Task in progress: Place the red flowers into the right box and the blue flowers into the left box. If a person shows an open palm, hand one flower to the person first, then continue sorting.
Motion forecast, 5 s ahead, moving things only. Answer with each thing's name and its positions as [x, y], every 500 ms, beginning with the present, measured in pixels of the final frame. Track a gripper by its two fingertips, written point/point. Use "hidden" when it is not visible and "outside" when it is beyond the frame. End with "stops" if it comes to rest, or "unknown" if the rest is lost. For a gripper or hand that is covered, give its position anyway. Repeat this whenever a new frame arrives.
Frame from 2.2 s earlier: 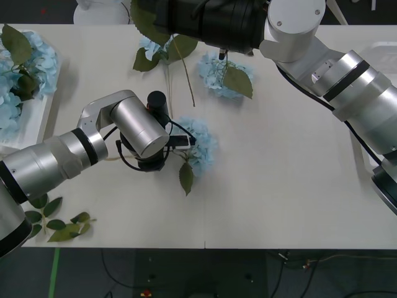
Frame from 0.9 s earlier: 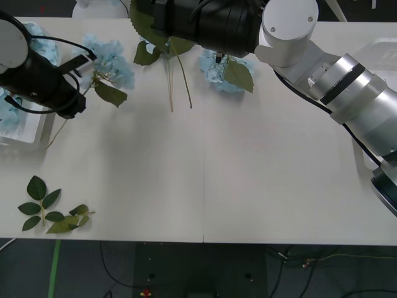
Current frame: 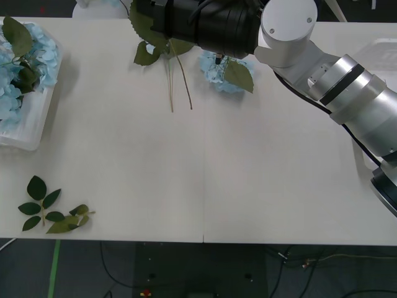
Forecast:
blue hydrangea flower: [144, 14] [135, 18] [131, 22] stops
robot's left gripper: outside outside outside outside outside [76, 147]/[53, 143] [161, 110]/[142, 115] [179, 92]/[158, 98] [200, 82]/[180, 92] [205, 78]/[186, 89] [198, 79]/[195, 81]
robot's right gripper: [137, 2]/[138, 2] [131, 12]/[132, 12] [128, 23]/[129, 23] [129, 19]/[131, 19] [129, 19]/[130, 18] stops

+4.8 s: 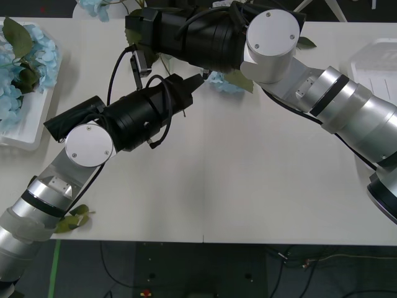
blue hydrangea flower: [130, 19] [116, 21] [96, 23] [86, 24] hidden hidden hidden hidden hidden hidden hidden
robot's left gripper: [200, 77]/[193, 83] [197, 79]/[197, 79] [196, 77]/[196, 78] [128, 79]/[128, 80] [9, 82]/[9, 83] outside outside outside outside [52, 163]/[23, 163] [125, 137]/[98, 141]
robot's right gripper: [126, 19]/[127, 18] [127, 17]/[128, 17] [114, 15]/[140, 14] [111, 2]/[138, 10] outside outside [259, 2]/[246, 38] [264, 22]/[252, 55] [247, 37]/[231, 66] [225, 39]/[209, 68] [218, 44]/[209, 58]

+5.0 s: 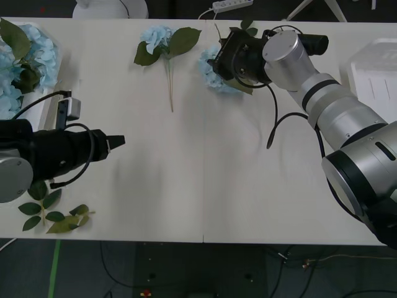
blue hydrangea flower: [224, 68] [219, 74] [222, 89] [243, 89] [265, 89] [265, 59] [231, 14] [190, 8] [163, 7] [155, 9] [155, 9]
blue hydrangea flower: [166, 51] [166, 51] [166, 51] [171, 51] [176, 51] [178, 57] [168, 89] [141, 113] [131, 122] stops
robot's left gripper: [122, 139]/[95, 143] [159, 107]/[132, 111] [182, 100]/[155, 97] [185, 108]/[158, 101] [172, 104]/[168, 103] [170, 104]/[170, 104] [125, 146]/[125, 146] [88, 181]/[75, 171] [113, 172]/[83, 158] [127, 141]/[98, 130] [133, 147]/[109, 133]
robot's right gripper: [219, 43]/[210, 59] [209, 56]/[209, 56] [214, 80]/[214, 81] [280, 105]/[280, 106] [302, 115]/[302, 116] [283, 69]/[283, 69] [258, 23]/[258, 23] [221, 2]/[222, 2] [181, 22]/[181, 22] stops

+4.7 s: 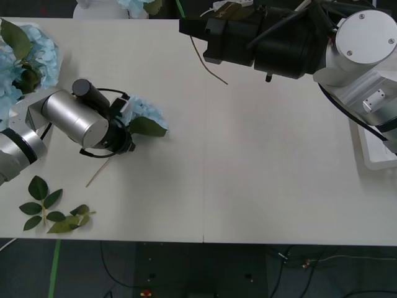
blue hydrangea flower: [131, 122] [127, 119] [123, 115] [73, 80] [5, 31] hidden [4, 64] [10, 69] [16, 74] [20, 78] [20, 78]
robot's left gripper: [132, 147]/[106, 136] [126, 143]/[111, 134] [117, 133]/[117, 133] [92, 112]/[92, 112] outside outside outside outside [65, 107]/[42, 106] [151, 114]/[137, 122] [182, 68]/[170, 86]

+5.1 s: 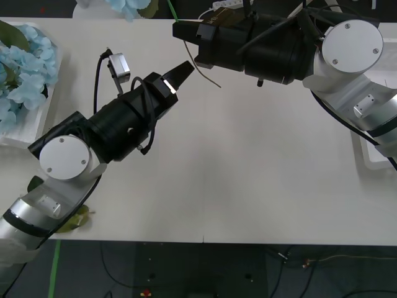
blue hydrangea flower: [148, 11] [147, 11] [147, 10] [149, 9] [151, 7] [124, 22] [82, 14] hidden hidden [3, 53] [13, 67]
robot's left gripper: [188, 66]/[176, 84] [213, 73]/[198, 90] [220, 61]/[203, 79] [221, 48]/[207, 63] [215, 53]/[213, 55] [212, 51]/[212, 52] [201, 50]/[200, 50] [72, 52]/[72, 52] outside outside outside
robot's right gripper: [174, 25]/[174, 25] [173, 27]/[173, 26] [173, 25]/[173, 25] [174, 24]/[174, 23] [174, 23]/[174, 23] [169, 25]/[179, 19] [163, 31]/[184, 18] [218, 69]/[228, 46] [276, 90]/[275, 53] [280, 91]/[278, 54] [280, 94]/[278, 51]

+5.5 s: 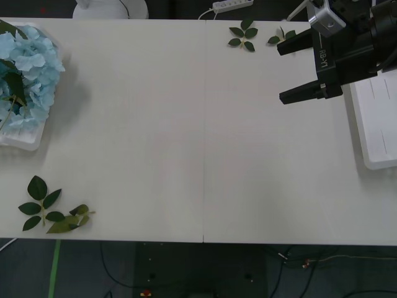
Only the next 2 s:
robot's left gripper: outside [75, 148]/[50, 129] [86, 148]/[73, 112] [95, 155]/[88, 124] [98, 141]/[93, 113]

